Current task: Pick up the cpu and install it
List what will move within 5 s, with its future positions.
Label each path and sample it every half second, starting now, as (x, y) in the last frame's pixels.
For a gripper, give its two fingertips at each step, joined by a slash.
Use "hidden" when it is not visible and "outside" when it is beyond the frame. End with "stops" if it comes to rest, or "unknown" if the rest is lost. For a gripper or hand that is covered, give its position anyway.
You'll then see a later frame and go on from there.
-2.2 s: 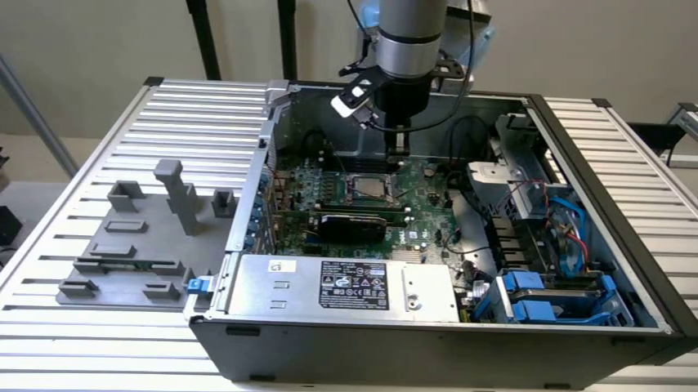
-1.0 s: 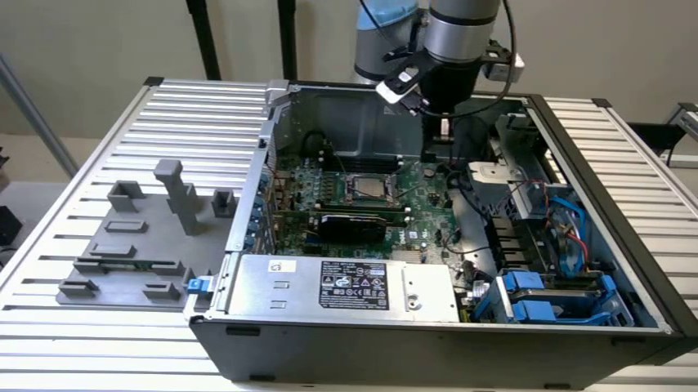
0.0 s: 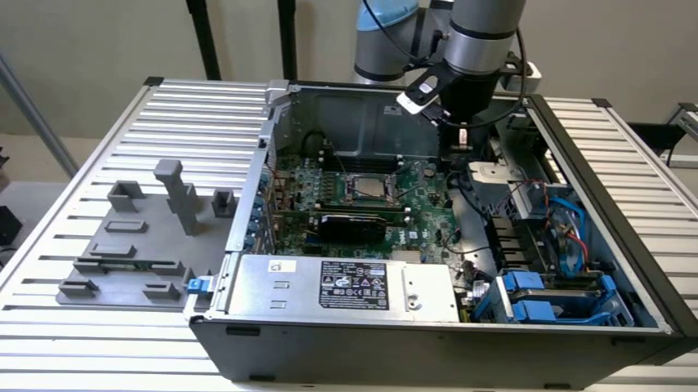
metal CPU socket load plate: (407, 181) (407, 181) (407, 181) (405, 179) (400, 176) (391, 175) (379, 178) (373, 183) stops
gripper: (443, 168)/(443, 168) (441, 172)/(441, 172) (437, 176)/(437, 175) (430, 177)/(429, 177) (419, 176)/(419, 176) (408, 175)/(408, 175) (397, 174)/(397, 174) (386, 173)/(386, 173) (375, 173)/(375, 172) (362, 173)/(362, 173) (349, 175)/(349, 174)

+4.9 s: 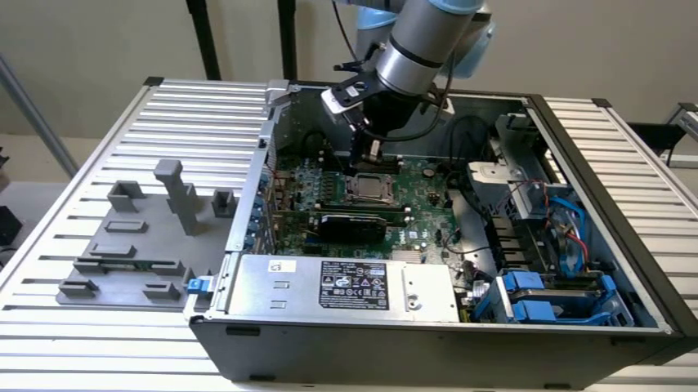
gripper: (351, 174)/(351, 174) (349, 178)/(349, 178) (348, 182)/(348, 182) (348, 186)/(348, 185) (349, 188)/(349, 188) (349, 190)/(349, 190) (349, 188)/(349, 188) (344, 184)/(344, 183) (331, 182)/(331, 181) (323, 174)/(323, 174) (318, 165)/(319, 165)

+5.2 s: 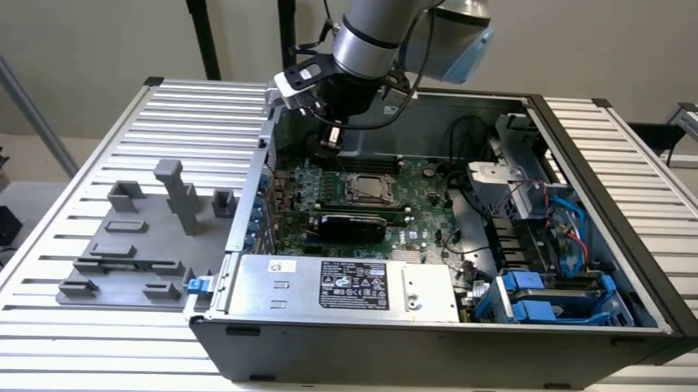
thin metal socket lever: (340, 164) (340, 164) (340, 164) (340, 164) (340, 164) (342, 164) (346, 164) (350, 164) (355, 164) stops
gripper: (317, 163)/(317, 163) (314, 162)/(314, 162) (314, 159)/(314, 159) (315, 154)/(315, 154) (316, 150)/(317, 150) (319, 150)/(319, 149) (321, 152)/(321, 152) (323, 151)/(323, 150) (325, 146)/(325, 146) (327, 144)/(327, 143) (333, 146)/(333, 146)

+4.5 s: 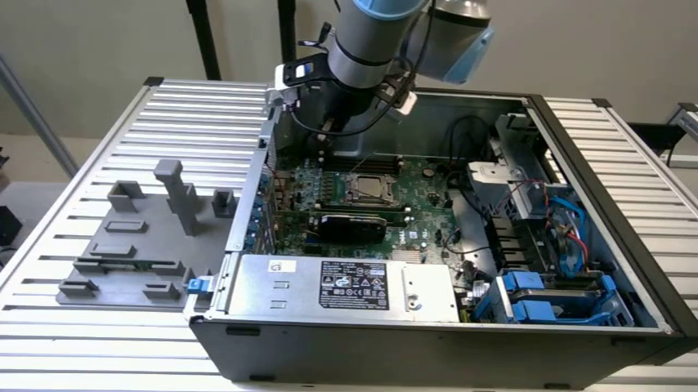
gripper: (327, 144)/(327, 143) (333, 146)/(333, 146) (336, 151)/(337, 151) (338, 156)/(338, 156) (341, 157)/(341, 157) (344, 158)/(344, 158) (348, 159)/(348, 158) (349, 161)/(349, 161) stops

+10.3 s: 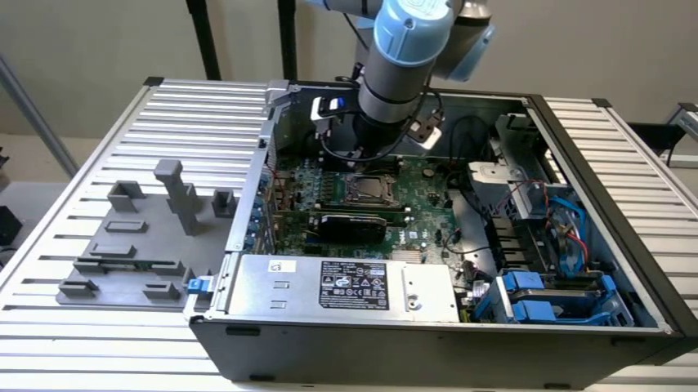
gripper: (361, 170)/(361, 169) (367, 170)/(367, 170) (369, 170)/(370, 170) stops

